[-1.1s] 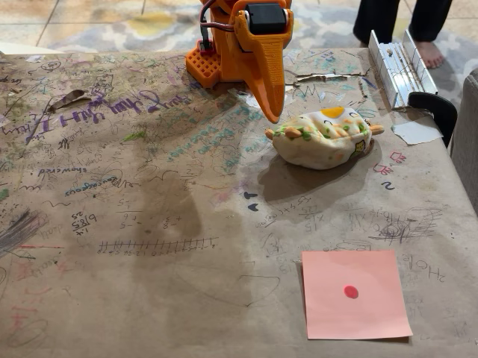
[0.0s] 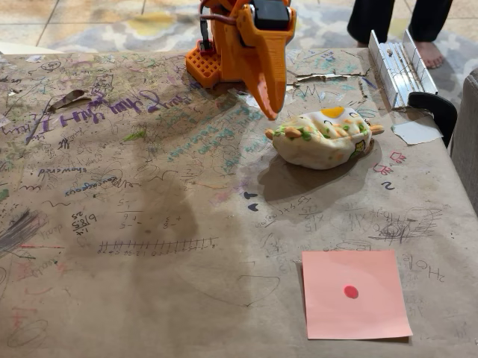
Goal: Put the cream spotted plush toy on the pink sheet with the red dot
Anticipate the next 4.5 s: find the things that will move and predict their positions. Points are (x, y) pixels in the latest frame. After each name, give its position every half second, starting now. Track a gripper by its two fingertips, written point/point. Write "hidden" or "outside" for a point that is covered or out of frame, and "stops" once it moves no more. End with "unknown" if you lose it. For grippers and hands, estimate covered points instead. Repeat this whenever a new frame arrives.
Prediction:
cream spotted plush toy: (323, 139) (323, 139) (322, 139) (317, 126) (314, 64) hidden hidden hidden (350, 314) (350, 314)
gripper: (278, 118)/(278, 118) (303, 99)/(357, 87) (292, 128)/(344, 127) (310, 138)/(314, 139) outside outside outside outside (290, 162)/(327, 161) (304, 128)/(304, 128)

